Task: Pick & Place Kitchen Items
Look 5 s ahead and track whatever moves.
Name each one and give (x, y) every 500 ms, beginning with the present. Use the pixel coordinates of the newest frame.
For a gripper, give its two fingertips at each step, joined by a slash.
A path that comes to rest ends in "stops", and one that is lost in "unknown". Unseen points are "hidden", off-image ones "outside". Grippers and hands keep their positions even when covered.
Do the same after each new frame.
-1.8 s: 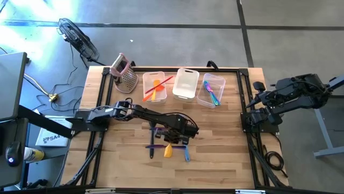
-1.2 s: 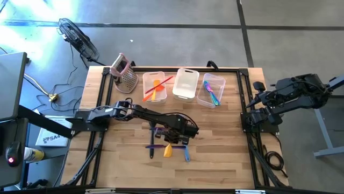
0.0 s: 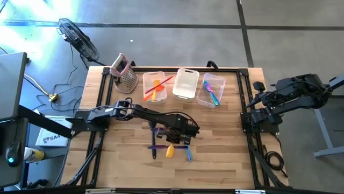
yellow plastic utensil: (173, 143) (174, 143) (173, 144) (176, 139) (183, 130) (199, 121) (218, 123) (220, 135) (218, 136) stops
robot's left gripper: (172, 143)/(172, 143) (173, 143)/(173, 143) (173, 144)/(173, 144) (175, 140)/(175, 140) (182, 131)/(182, 131) (196, 123)/(197, 124) (221, 127)/(221, 128) (219, 141)/(218, 141) (217, 139)/(217, 140) stops
robot's right gripper: (247, 113)/(245, 109) (247, 113)/(245, 109) (247, 113)/(245, 109) (246, 113)/(244, 109) (247, 116)/(245, 112) (249, 118)/(246, 114) (251, 118)/(247, 113) (235, 124)/(231, 120) (225, 129)/(221, 124) (221, 137)/(217, 133) (220, 140)/(216, 135)

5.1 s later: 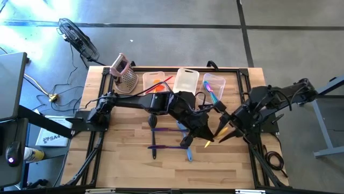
yellow plastic utensil: (217, 137) (216, 138) (217, 134) (215, 127) (213, 124) (210, 123) (191, 108) (168, 92) (152, 90) (146, 88) (150, 87)
robot's left gripper: (214, 140)/(214, 141) (214, 140)/(213, 140) (217, 128)/(215, 137) (218, 118)/(219, 127) (216, 113)/(218, 122) (216, 120)/(216, 121) (207, 108)/(207, 108) (167, 89)/(167, 90) (155, 89)/(156, 89) (146, 90)/(146, 90) (153, 92)/(153, 92)
robot's right gripper: (220, 142)/(215, 138) (216, 141)/(215, 141) (214, 139)/(214, 138) (210, 131)/(210, 130) (211, 129)/(211, 128) (211, 130)/(210, 128) (227, 115)/(225, 107) (227, 116)/(225, 109) (218, 117)/(217, 109) (217, 109)/(217, 101) (214, 101)/(214, 93)

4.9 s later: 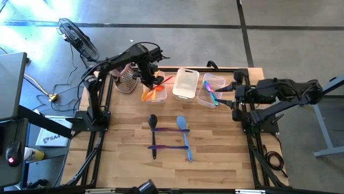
robot's left gripper: (151, 90)/(152, 90) (153, 93)/(153, 93) (152, 92)/(152, 92) (152, 94)/(152, 94) (153, 93)/(153, 93) (153, 93)/(154, 93) (154, 92)/(155, 92) (152, 92)/(156, 92) (151, 90)/(155, 90) (154, 81)/(158, 81) (162, 99)/(165, 101)

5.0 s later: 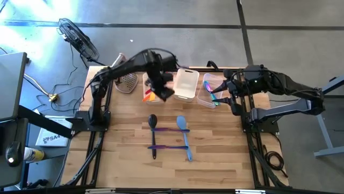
robot's left gripper: (162, 99)/(165, 101) (166, 111)/(167, 116) (171, 110)/(172, 115) (174, 121)/(174, 126) (177, 129)/(177, 134) (175, 128)/(174, 133) (174, 129)/(174, 133) (172, 129)/(172, 134) (172, 132)/(172, 133) (171, 132)/(171, 133) (169, 131)/(169, 132)
robot's right gripper: (212, 101)/(211, 94) (209, 106)/(207, 100) (214, 116)/(211, 110) (216, 129)/(213, 123) (218, 136)/(214, 129) (225, 146)/(221, 140) (230, 152)/(225, 146) (230, 151)/(225, 145) (230, 150)/(225, 144) stops

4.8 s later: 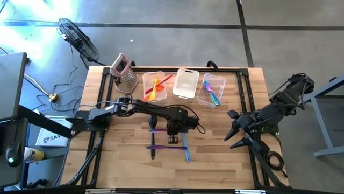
iridescent purple knife: (169, 131) (174, 120) (182, 110) (198, 104) (202, 101) (203, 103) (204, 105) (205, 106) (206, 105) (211, 100) (216, 95)
robot's left gripper: (171, 132)/(171, 133) (174, 123)/(174, 124) (192, 108)/(192, 109) (201, 99)/(201, 100) (206, 97)/(206, 98) (207, 98)/(208, 100) (207, 101)/(208, 103) (208, 104)/(209, 105) (202, 104)/(205, 110) (188, 117)/(190, 123) (190, 122)/(192, 127)
robot's right gripper: (231, 149)/(226, 142) (236, 137)/(232, 129) (238, 111)/(236, 103) (225, 102)/(227, 95) (219, 104)/(221, 96) (209, 104)/(211, 96) (206, 106)/(207, 100) (207, 105)/(207, 105) (209, 104)/(209, 104) (225, 92)/(225, 92) (217, 95)/(217, 95)

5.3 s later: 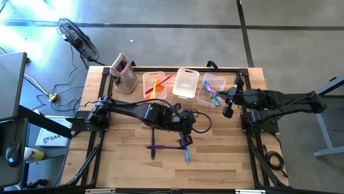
iridescent purple knife: (214, 94) (211, 92) (210, 88) (209, 86) (209, 86) (209, 91) (208, 96) stops
robot's left gripper: (190, 123)/(192, 128) (190, 126)/(192, 132) (190, 125)/(192, 131) (190, 125)/(192, 131) (190, 125)/(191, 131) (189, 125)/(191, 131) (189, 125)/(191, 131) (189, 125)/(190, 131) (189, 122)/(190, 128) (178, 131)/(180, 137) (176, 142)/(177, 148)
robot's right gripper: (216, 93)/(216, 93) (212, 93)/(212, 93) (211, 85)/(211, 85) (208, 76)/(208, 76) (206, 75)/(206, 75) (206, 80)/(206, 79) (206, 85)/(207, 84) (208, 89)/(210, 86) (215, 93)/(217, 91) (217, 104)/(216, 102) (218, 111)/(218, 109)

